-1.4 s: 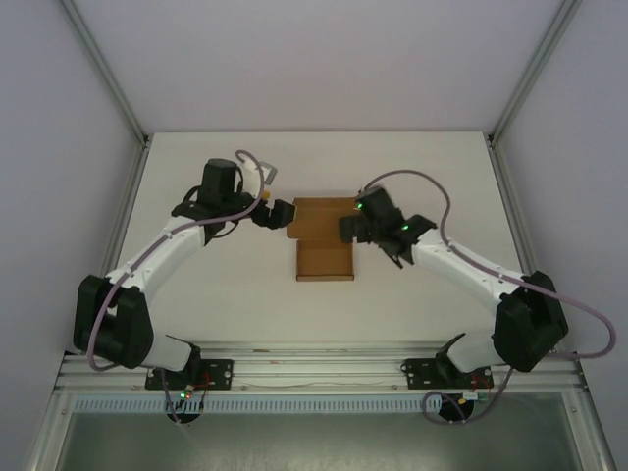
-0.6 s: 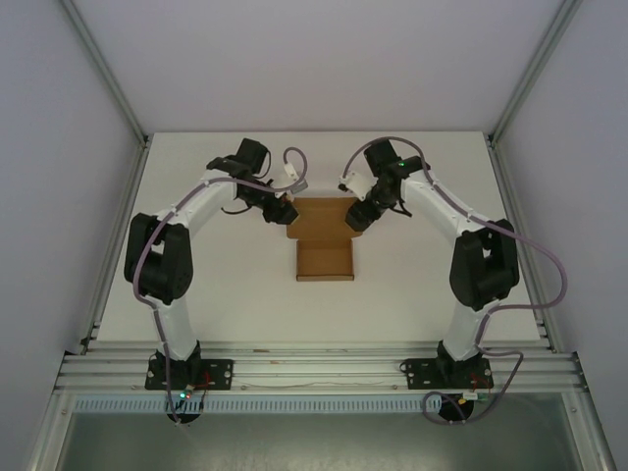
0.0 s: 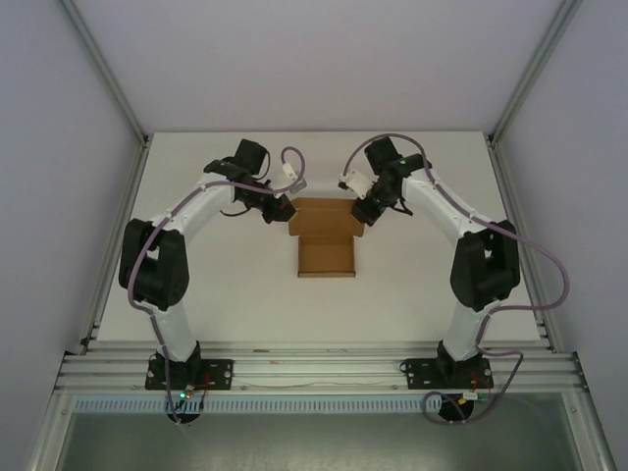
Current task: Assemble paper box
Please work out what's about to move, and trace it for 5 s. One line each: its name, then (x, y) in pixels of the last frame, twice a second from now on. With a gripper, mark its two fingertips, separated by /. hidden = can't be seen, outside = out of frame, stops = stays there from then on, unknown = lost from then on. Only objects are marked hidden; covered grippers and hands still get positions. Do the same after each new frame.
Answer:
brown cardboard box: (326, 236) (329, 225) (332, 214) (332, 215) (329, 222) (325, 230) (326, 234) (327, 236) (329, 236) (327, 237) (323, 236)
robot's left gripper: (298, 213)/(298, 214) (307, 190)/(308, 191) (313, 186)/(314, 186) (313, 205)/(313, 205) (296, 219)/(321, 223) (274, 196)/(306, 195) (289, 220)/(309, 217) (296, 234)/(310, 231) (303, 231)/(309, 229) (301, 229)/(303, 228) (299, 230)/(302, 228)
robot's right gripper: (350, 212)/(350, 211) (352, 195)/(352, 195) (352, 191)/(353, 191) (354, 207)/(354, 207) (353, 213)/(353, 213) (348, 219)/(348, 219) (341, 231)/(345, 229) (342, 246)/(361, 238) (351, 242)/(384, 235) (338, 227)/(365, 229) (325, 230)/(339, 235)

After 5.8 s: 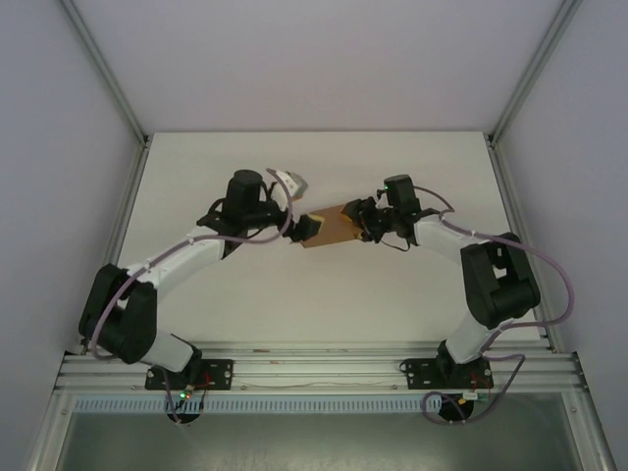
brown cardboard box: (330, 226) (330, 226) (331, 226) (330, 227) (330, 238) (325, 244) (325, 242) stops
robot's left gripper: (305, 195)/(323, 221) (308, 223)/(313, 258) (308, 218)/(312, 239) (307, 225)/(308, 240) (308, 234)/(305, 248) (308, 240)/(307, 253) (309, 240)/(308, 252) (308, 239)/(308, 252) (310, 237)/(312, 251) stops
robot's right gripper: (336, 215)/(344, 223) (337, 221)/(342, 232) (337, 218)/(341, 230) (347, 211)/(355, 231) (390, 209)/(422, 200) (360, 233)/(379, 218) (349, 225)/(355, 218) (345, 217)/(345, 217) (347, 215)/(347, 215) (351, 220)/(351, 220) (350, 224)/(351, 224)

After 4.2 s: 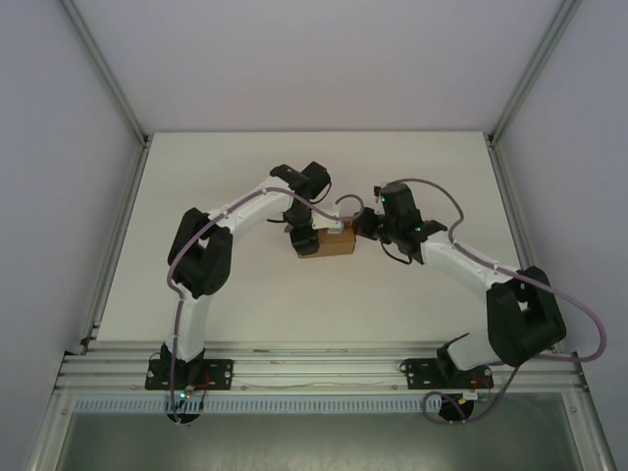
robot's left gripper: (310, 237)/(312, 252) (312, 236)/(314, 250) (313, 237)/(316, 251) (315, 236)/(317, 251) (315, 236)/(317, 251) (315, 236)/(317, 251) (315, 235)/(317, 251) (319, 232)/(321, 247) (319, 232)/(322, 247) (318, 231)/(321, 247) (309, 203)/(323, 234)
robot's right gripper: (349, 219)/(349, 219) (351, 222)/(352, 222) (352, 226)/(352, 226) (359, 232)/(361, 231) (358, 215)/(376, 207) (355, 222)/(364, 213) (356, 224)/(357, 223) (353, 217)/(354, 217) (352, 221)/(352, 221) stops

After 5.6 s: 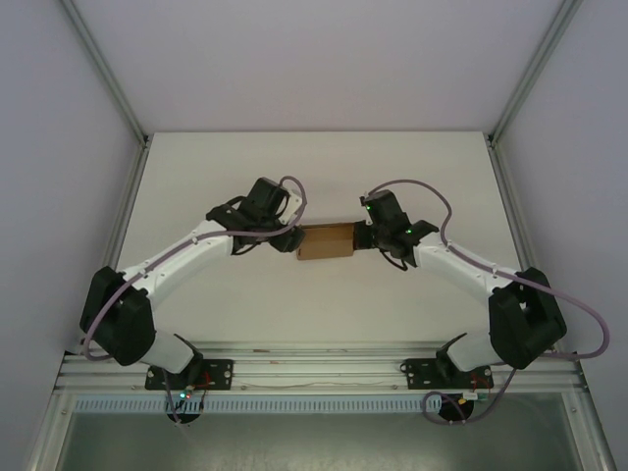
robot's left gripper: (283, 223)/(300, 236) (296, 224)/(301, 228) (299, 227)/(300, 228) (299, 227)/(300, 227) (299, 229)/(300, 229) (299, 228)/(301, 229) (298, 228)/(303, 230) (286, 237)/(312, 246) (273, 217)/(300, 214) (295, 229)/(303, 228) (299, 227)/(303, 227)
robot's right gripper: (352, 229)/(352, 229) (351, 230)/(351, 230) (348, 232)/(348, 232) (346, 232)/(346, 232) (346, 230)/(347, 230) (337, 227)/(356, 220) (347, 215)/(364, 213) (347, 228)/(361, 228) (347, 227)/(360, 227) (345, 228)/(356, 227) (347, 224)/(347, 224)

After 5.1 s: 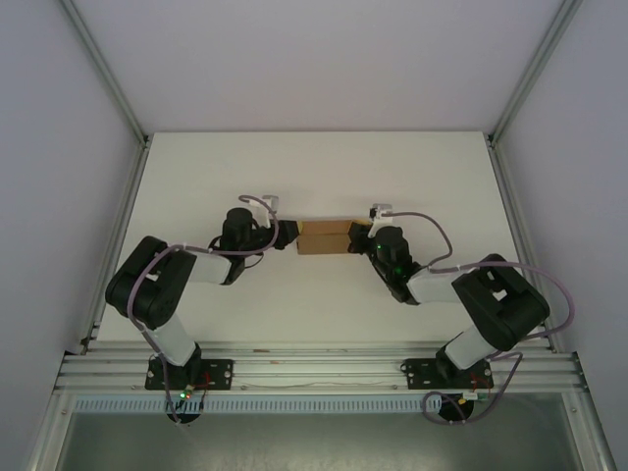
robot's left gripper: (300, 225)/(304, 226) (299, 221)/(308, 223) (292, 215)/(318, 218) (230, 189)/(264, 184) (194, 213)/(230, 204) (194, 215)/(230, 206) (194, 217)/(231, 208) (196, 217)/(232, 209) (189, 209)/(226, 200) (178, 228)/(212, 221) (179, 225)/(213, 220)
robot's right gripper: (347, 224)/(347, 224) (348, 221)/(351, 221) (340, 221)/(359, 219) (319, 222)/(339, 191) (315, 245)/(315, 213) (316, 235)/(316, 217) (322, 230)/(319, 210) (336, 254)/(330, 221) (345, 223)/(364, 189) (414, 219)/(449, 216) (421, 221)/(455, 222)

